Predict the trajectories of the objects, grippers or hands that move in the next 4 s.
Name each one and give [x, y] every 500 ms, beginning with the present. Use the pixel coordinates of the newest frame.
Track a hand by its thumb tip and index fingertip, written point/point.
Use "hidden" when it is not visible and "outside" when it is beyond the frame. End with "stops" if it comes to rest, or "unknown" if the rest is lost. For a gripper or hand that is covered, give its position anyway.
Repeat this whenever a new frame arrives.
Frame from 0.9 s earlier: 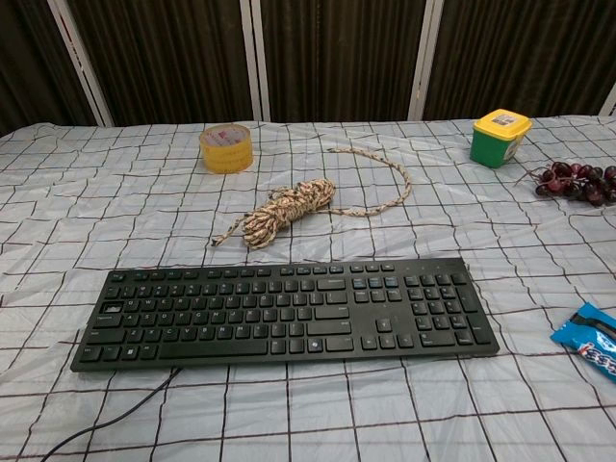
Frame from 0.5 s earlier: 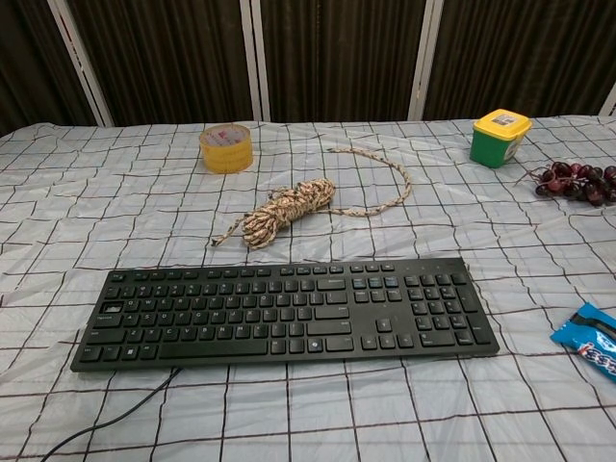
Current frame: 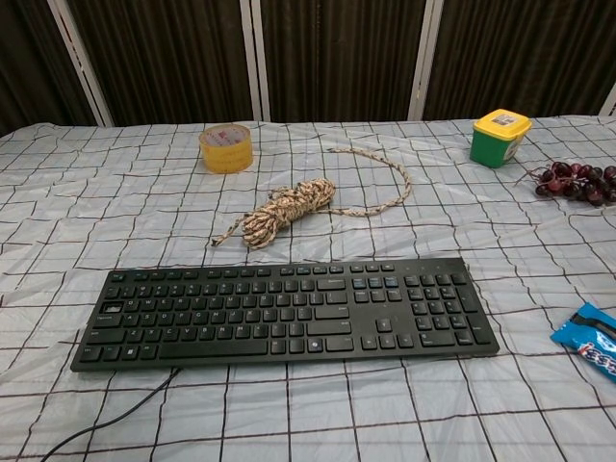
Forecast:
robot hand: outside outside [614, 327]/[554, 246] [596, 378]/[518, 301] [562, 387]/[494, 317] [541, 395]/[479, 330] [535, 401]/[475, 336] [532, 401]/[474, 336] [585, 282]/[530, 218]

